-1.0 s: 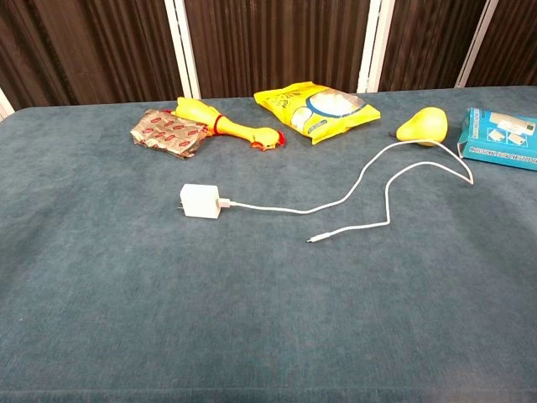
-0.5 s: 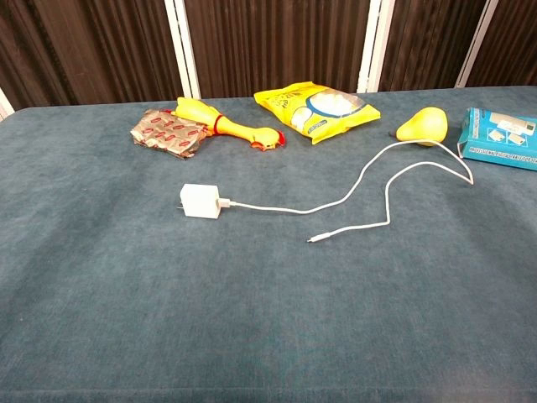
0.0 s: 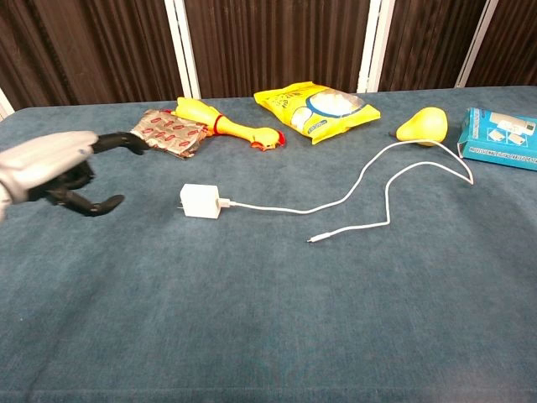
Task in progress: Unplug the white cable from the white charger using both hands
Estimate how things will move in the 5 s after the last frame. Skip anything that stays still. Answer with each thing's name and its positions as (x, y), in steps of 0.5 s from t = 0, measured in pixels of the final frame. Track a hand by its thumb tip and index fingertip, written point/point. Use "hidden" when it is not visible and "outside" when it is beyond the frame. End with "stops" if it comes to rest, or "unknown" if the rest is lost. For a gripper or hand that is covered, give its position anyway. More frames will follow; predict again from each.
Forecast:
white charger: (200, 201) (200, 201) (200, 201) (200, 201) (207, 192) (216, 183) (220, 165) (222, 155) (229, 153) (228, 153) (223, 149)
white cable: (368, 190) (368, 190) (368, 190) (368, 190) (369, 186) (370, 184) (370, 178) (370, 175) stops
left hand: (122, 197)/(148, 148) (172, 212)/(196, 169) (191, 215)/(211, 181) (195, 211)/(203, 186) (202, 202)/(209, 174) (211, 195)/(217, 164) (215, 177)/(221, 144) (218, 168)/(223, 134) (225, 165)/(230, 131) (225, 165)/(230, 131) (222, 160)/(227, 125)
right hand: outside outside outside outside outside (430, 159)/(404, 98) (305, 172)/(295, 151) (276, 152)/(270, 135) (257, 152)/(252, 138) (250, 149)/(253, 139) (242, 143)/(247, 133)

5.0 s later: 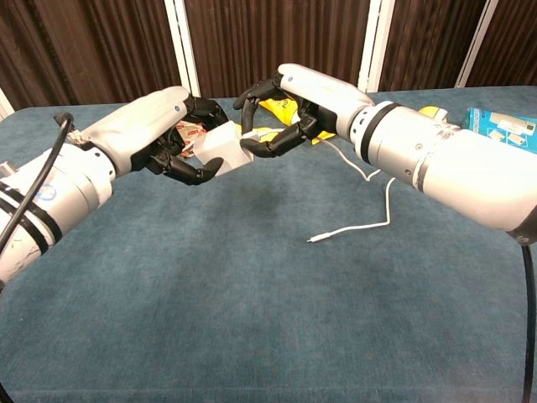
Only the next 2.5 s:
white charger: (223, 149) (225, 147) (217, 149) (177, 199) (166, 220) (169, 221)
white cable: (371, 170) (372, 170) (381, 172) (394, 187) stops
left hand: (222, 160)/(227, 125) (223, 159)/(227, 123) (213, 160)/(219, 125) (174, 209)/(182, 179) (160, 227)/(176, 196) (119, 189)/(143, 135)
right hand: (242, 143)/(247, 133) (248, 137)/(255, 127) (276, 131)/(282, 121) (340, 174)/(342, 165) (376, 190)/(362, 150) (466, 173)/(427, 92)

